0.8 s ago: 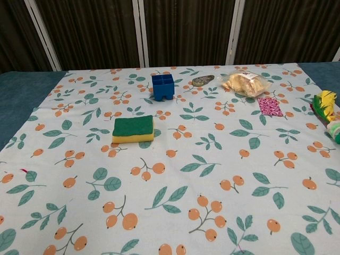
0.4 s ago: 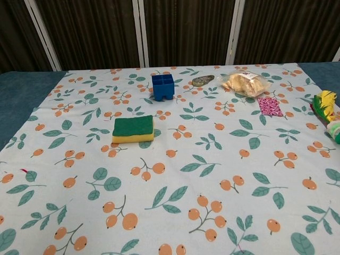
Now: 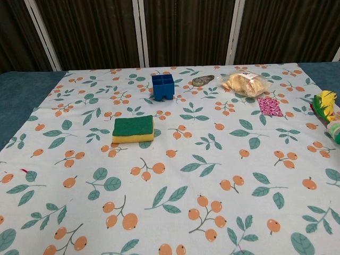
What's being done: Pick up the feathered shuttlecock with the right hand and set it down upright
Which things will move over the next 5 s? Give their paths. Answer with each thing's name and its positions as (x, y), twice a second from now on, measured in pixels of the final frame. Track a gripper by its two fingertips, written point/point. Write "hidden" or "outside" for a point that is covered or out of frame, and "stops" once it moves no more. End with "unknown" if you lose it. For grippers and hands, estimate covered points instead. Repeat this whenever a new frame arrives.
right gripper: outside (331, 72)/(335, 92) (334, 73)/(336, 91) (338, 87)/(339, 104) (326, 92)/(328, 103) (330, 93)/(332, 105) (332, 94)/(334, 105) (325, 91)/(326, 104) (320, 89)/(321, 102) (317, 86)/(317, 96) (316, 86)/(315, 99)

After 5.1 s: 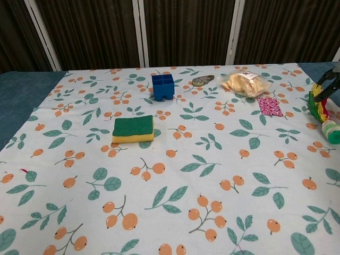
feathered shuttlecock: (323, 113) (323, 113) (322, 113) (321, 112) (314, 107) (308, 84) (313, 66) (309, 85) (316, 104) (319, 104) (323, 105)
right gripper: (316, 86)/(314, 100) (319, 93)/(315, 103) (319, 95)/(316, 102) (317, 94)/(315, 101) (309, 90)/(307, 96) (311, 74)/(308, 78) (322, 61)/(320, 63) (324, 79)/(321, 80) (325, 95)/(322, 96) (330, 95)/(328, 96) (336, 96)/(334, 97)

